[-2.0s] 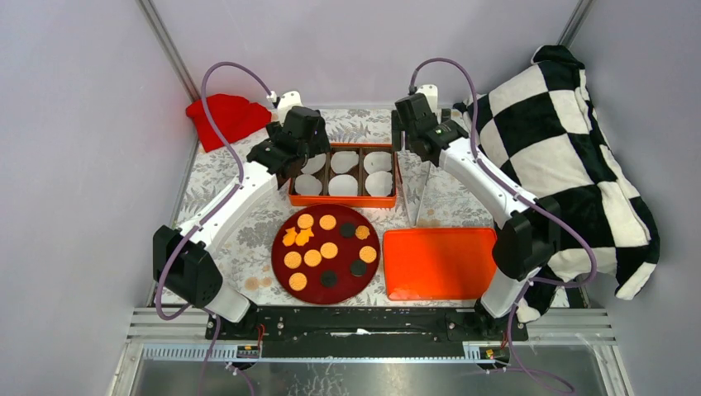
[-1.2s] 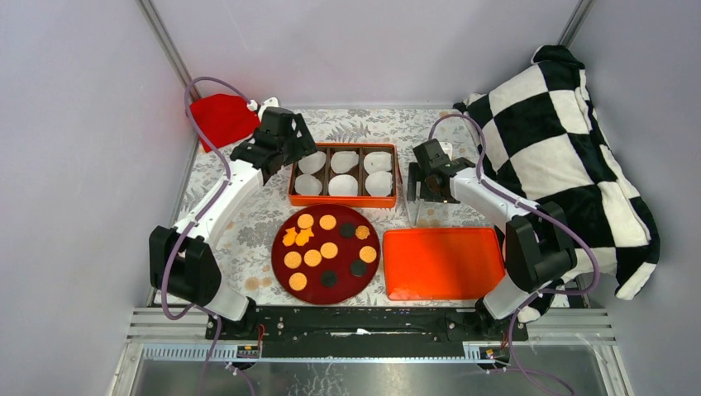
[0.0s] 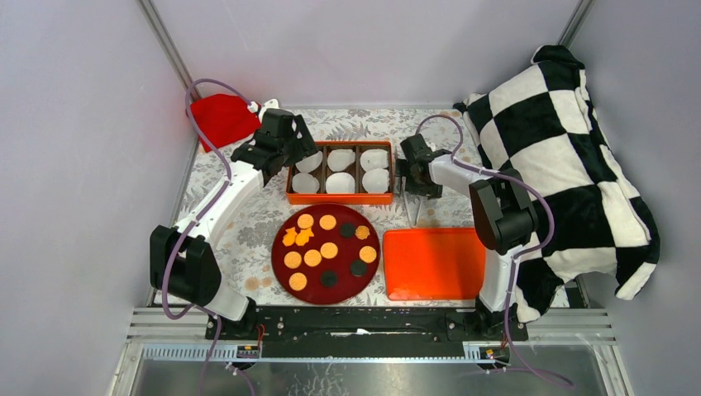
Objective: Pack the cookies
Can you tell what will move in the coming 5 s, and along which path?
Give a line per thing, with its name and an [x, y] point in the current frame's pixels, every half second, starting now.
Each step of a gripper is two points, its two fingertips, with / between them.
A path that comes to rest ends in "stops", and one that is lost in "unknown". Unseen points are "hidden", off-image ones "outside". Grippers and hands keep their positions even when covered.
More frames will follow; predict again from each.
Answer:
metal tongs: [413, 194] [416, 194] [417, 187] [426, 204] [432, 216] [431, 217] [426, 211] [426, 175] [424, 175] [379, 227] [361, 250]
robot's left gripper: [288, 157]/[312, 145] [290, 158]/[314, 146] [291, 158]/[315, 146] [293, 158]/[317, 146] [300, 159]/[323, 148] [301, 163]/[324, 152] [306, 163]/[330, 153] [305, 159]/[329, 148] [301, 154]/[325, 143] [284, 165]/[306, 155] [280, 168]/[303, 158]
robot's right gripper: [401, 196]/[428, 198] [406, 199]/[428, 201] [411, 200]/[424, 200] [418, 193]/[431, 193] [422, 221]/[445, 221] [418, 221]/[443, 222] [419, 219]/[432, 221] [417, 189]/[433, 189] [415, 189]/[430, 187] [377, 230]/[388, 223] [365, 260]/[374, 252]

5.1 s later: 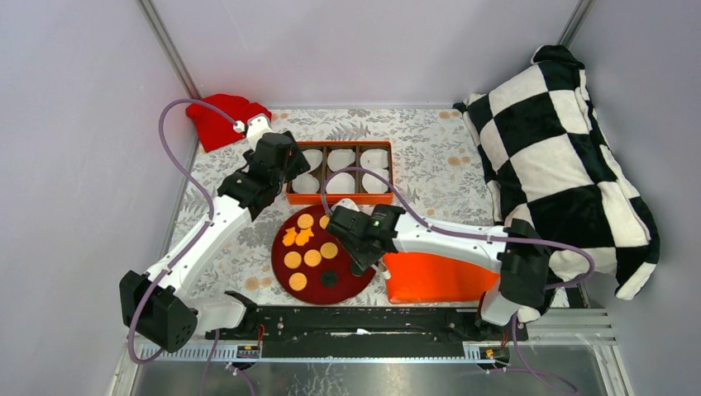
metal tongs: [359, 253] [352, 251] [345, 245] [331, 202] [325, 178] [321, 173] [321, 176] [341, 232] [359, 265] [366, 278] [361, 278]
round orange cookie: [328, 222] [328, 222] hidden [303, 159] hidden hidden hidden [310, 162] stops
robot's left gripper: [280, 168]/[303, 157] [278, 168]/[302, 157] [278, 170]/[301, 159] [281, 154]/[283, 153] [265, 152]/[265, 152] [264, 152]/[264, 152] [264, 154]/[264, 154] [270, 156]/[272, 154] [274, 161]/[277, 159] [274, 166]/[277, 164] [274, 171]/[277, 168]
robot's right gripper: [365, 261]/[374, 253] [358, 263]/[371, 252] [352, 258]/[360, 251] [335, 212]/[345, 205] [326, 183]/[336, 178] [324, 186]/[334, 180] [325, 189]/[337, 182] [344, 245]/[357, 235] [367, 283]/[379, 272] [375, 295]/[387, 284] [367, 286]/[378, 273]

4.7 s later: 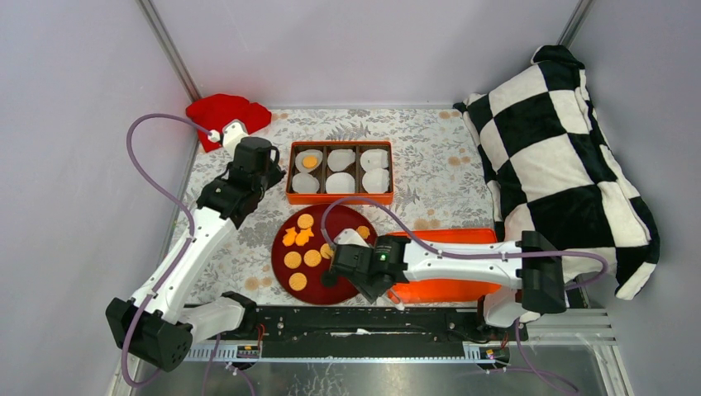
metal tongs: [366, 279] [357, 278] [349, 276] [340, 251] [337, 231] [346, 248] [347, 261] [339, 254] [336, 239] [332, 221] [341, 222]
round orange cookie: [329, 251] hidden hidden hidden [315, 234] [315, 234] [315, 234] [314, 231] stops
robot's left gripper: [274, 168]/[277, 165] [274, 176]/[277, 174] [274, 178]/[277, 175] [275, 174]/[279, 172] [268, 154]/[271, 152] [273, 159]/[276, 157] [275, 163]/[278, 161] [275, 163]/[278, 161] [275, 165]/[278, 162] [272, 155]/[275, 153] [274, 156]/[277, 154]
robot's right gripper: [372, 292]/[383, 280] [367, 288]/[377, 274] [359, 292]/[368, 280] [349, 273]/[357, 263] [333, 224]/[342, 217] [353, 268]/[360, 260] [357, 278]/[365, 269] [352, 274]/[360, 265] [349, 261]/[357, 253] [334, 228]/[342, 221] [358, 240]/[365, 233]

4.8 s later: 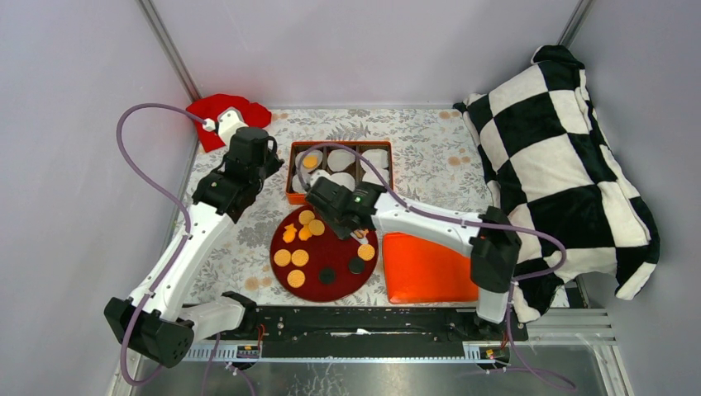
metal tongs: [333, 212] [352, 236] [371, 260] [370, 262] [361, 255] [361, 259] [344, 233] [327, 206] [323, 195] [329, 206] [346, 239]
robot's left gripper: [271, 155]/[274, 153] [280, 160]/[284, 158] [281, 163]/[284, 161] [281, 164]/[284, 162] [281, 166]/[284, 164] [280, 167]/[283, 165] [277, 159]/[280, 157] [262, 144]/[265, 141] [258, 145]/[261, 143] [259, 147]/[263, 144] [265, 152]/[269, 149]
robot's right gripper: [342, 227]/[349, 220] [369, 261]/[376, 255] [374, 274]/[387, 263] [374, 275]/[385, 265] [361, 269]/[371, 260] [365, 271]/[372, 264] [350, 250]/[359, 243] [327, 210]/[335, 204] [328, 209]/[340, 199] [328, 203]/[339, 194] [354, 266]/[366, 254]

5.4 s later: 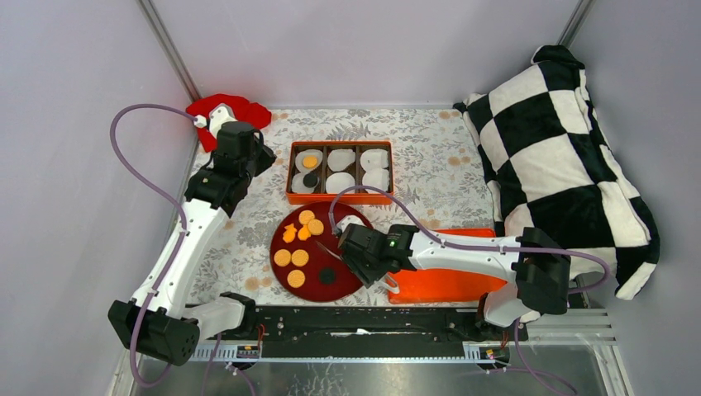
metal tongs: [359, 264] [347, 254] [348, 241] [354, 226] [347, 164] [354, 160] [352, 161] [353, 178] [349, 239] [361, 281] [366, 289]
round orange cookie: [315, 228] [318, 229] [322, 219] [327, 204] hidden hidden [338, 146] [339, 155] stops
robot's right gripper: [364, 278]/[377, 266] [352, 265]/[361, 255] [355, 257]/[364, 249] [365, 251]/[374, 243] [350, 174]/[361, 168] [358, 169]/[368, 164] [352, 175]/[365, 169] [354, 175]/[368, 169] [356, 258]/[369, 245] [365, 297]/[377, 282] [371, 306]/[383, 292]

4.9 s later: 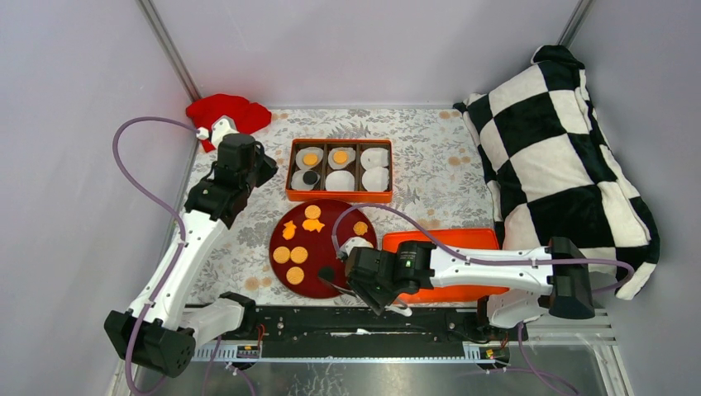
metal tongs: [367, 291] [362, 280] [356, 211] [369, 169] [375, 167] [369, 167] [375, 251] [384, 290] [378, 290] [372, 287] [372, 291]
round black cookie: [325, 272] [327, 260] hidden hidden hidden hidden [373, 158] stops
robot's right gripper: [372, 306]/[385, 292] [368, 297]/[375, 288] [358, 223]/[367, 216] [380, 182]/[389, 178] [380, 182]/[392, 177] [378, 175]/[393, 170] [374, 283]/[386, 271] [387, 308]/[400, 296] [373, 303]/[385, 292] [378, 303]/[392, 290] [373, 306]/[384, 295]

